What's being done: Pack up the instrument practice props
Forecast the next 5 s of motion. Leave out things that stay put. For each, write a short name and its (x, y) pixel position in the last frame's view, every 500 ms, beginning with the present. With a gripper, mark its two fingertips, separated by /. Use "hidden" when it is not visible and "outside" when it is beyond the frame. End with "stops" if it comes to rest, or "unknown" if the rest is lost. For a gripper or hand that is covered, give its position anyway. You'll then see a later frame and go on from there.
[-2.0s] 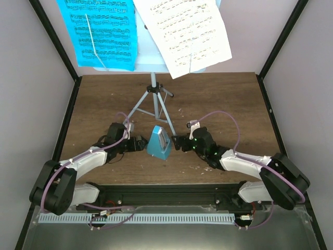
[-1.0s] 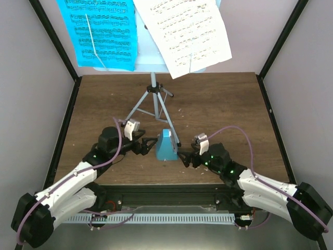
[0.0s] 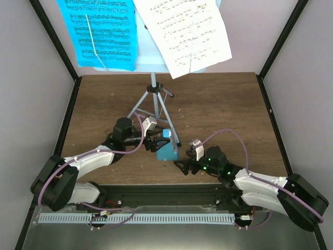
blue metronome: (167, 146) (169, 146) (170, 145) (169, 144) (169, 145) (169, 147) (169, 149) (169, 152) (175, 154) (186, 150) (197, 142)
robot's left gripper: (165, 129)/(170, 140) (166, 126)/(170, 133) (166, 125)/(170, 130) (166, 124)/(170, 130) (166, 126)/(170, 133) (164, 133)/(170, 144) (136, 112)/(145, 116) (132, 116)/(142, 120) (130, 117)/(141, 121) (126, 116)/(138, 120) (126, 120)/(138, 122)
robot's right gripper: (174, 163)/(186, 153) (172, 164)/(185, 155) (169, 161)/(183, 152) (170, 160)/(182, 153) (169, 160)/(183, 150) (172, 148)/(185, 136) (160, 138)/(167, 124) (163, 149)/(167, 136) (165, 151)/(171, 141) (181, 138)/(192, 135) (194, 131)/(206, 132)

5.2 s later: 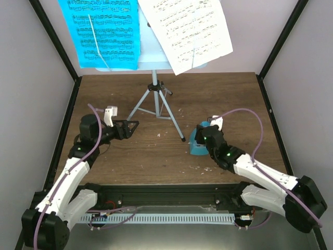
blue metronome: (200, 139) (210, 132) (217, 127) stops
white sheet music: (188, 30) (188, 30) (188, 30) (188, 30) (188, 30) (188, 30) (188, 30) (189, 30) (192, 30) (206, 32) (240, 53)
robot's left gripper: (127, 121)/(138, 122) (124, 118)/(135, 120) (120, 111)/(132, 114) (116, 81)/(128, 87) (172, 59)/(182, 65) (188, 41)/(196, 43) (191, 35)/(197, 36) (195, 35)/(195, 35) (197, 36)/(197, 36) (197, 37)/(197, 37) (192, 36)/(196, 38)
robot's right gripper: (198, 126)/(210, 128) (213, 114)/(225, 117) (211, 110)/(231, 113) (215, 77)/(237, 77) (228, 56)/(241, 53) (227, 43)/(231, 40) (221, 42)/(223, 40) (219, 41)/(219, 41) (220, 40)/(220, 40) (227, 37)/(227, 37) (254, 74)/(254, 74)

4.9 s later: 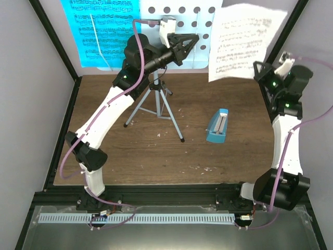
white sheet music: (242, 42) (235, 92) (235, 103) (235, 108) stops
robot's left gripper: (195, 36)/(195, 36) (182, 44)/(189, 48) (150, 63)/(156, 71) (108, 75)/(115, 78) (95, 71)/(107, 74) (89, 69)/(102, 69) (92, 68)/(103, 67) (87, 60)/(98, 59) (89, 45)/(97, 44) (93, 37)/(96, 37) (97, 37)/(97, 37)
robot's right gripper: (255, 63)/(255, 63) (247, 97)/(247, 97) (242, 117)/(242, 117) (248, 97)/(262, 109) (204, 63)/(218, 60) (140, 70)/(149, 64) (137, 60)/(146, 57) (130, 55)/(136, 52) (132, 52)/(132, 52) stops

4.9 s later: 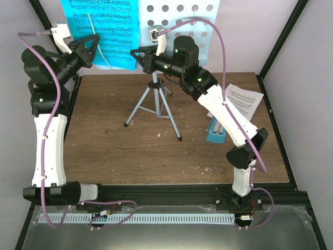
blue sheet music: (105, 32) (106, 32) (113, 33) (170, 63) (224, 75) (228, 89) (233, 100) (236, 103) stops
robot's left gripper: (96, 36)/(96, 36) (100, 37)/(100, 37) (98, 37)/(98, 37) (95, 37)/(99, 38) (87, 38)/(98, 40) (82, 51)/(100, 53) (85, 71)/(103, 72) (99, 98)/(115, 98) (104, 113)/(118, 112) (138, 113)/(149, 116) (158, 107)/(167, 106)
robot's right gripper: (132, 52)/(132, 52) (134, 50)/(134, 50) (142, 43)/(142, 43) (196, 28)/(196, 28) (248, 38)/(248, 38) (246, 91)/(246, 91) (240, 111)/(240, 111) (238, 116)/(245, 122) (244, 95)/(260, 104) (206, 106)/(216, 103) (205, 108)/(216, 106)

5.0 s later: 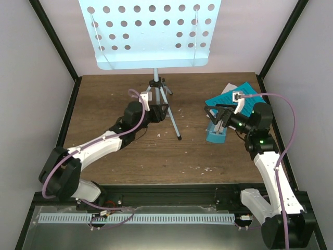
light blue music stand: (152, 46) (152, 46) (153, 46) (153, 54) (154, 64) stops
robot's left gripper: (158, 106)/(168, 105) (163, 103)/(169, 102) (168, 102)/(170, 102) (166, 113)/(168, 113) (165, 126)/(166, 127) (157, 122)/(164, 126) (122, 101)/(134, 102) (110, 101)/(126, 104) stops
robot's right gripper: (205, 107)/(216, 106) (205, 108)/(216, 107) (205, 108)/(216, 107) (206, 107)/(217, 106) (200, 111)/(209, 109) (185, 111)/(191, 109) (171, 108)/(174, 106) (167, 107)/(169, 106) (166, 106)/(166, 106) (166, 106)/(166, 105) (166, 104)/(167, 102)

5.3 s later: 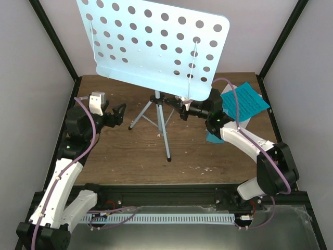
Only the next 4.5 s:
robot's right gripper: (167, 102)/(168, 100) (169, 110)/(173, 102) (173, 113)/(179, 104) (171, 106)/(176, 106) (166, 100)/(170, 108) (164, 98)/(166, 104) (164, 99)/(165, 103) (164, 101)/(165, 103) (161, 103)/(163, 106) (162, 98)/(164, 106)

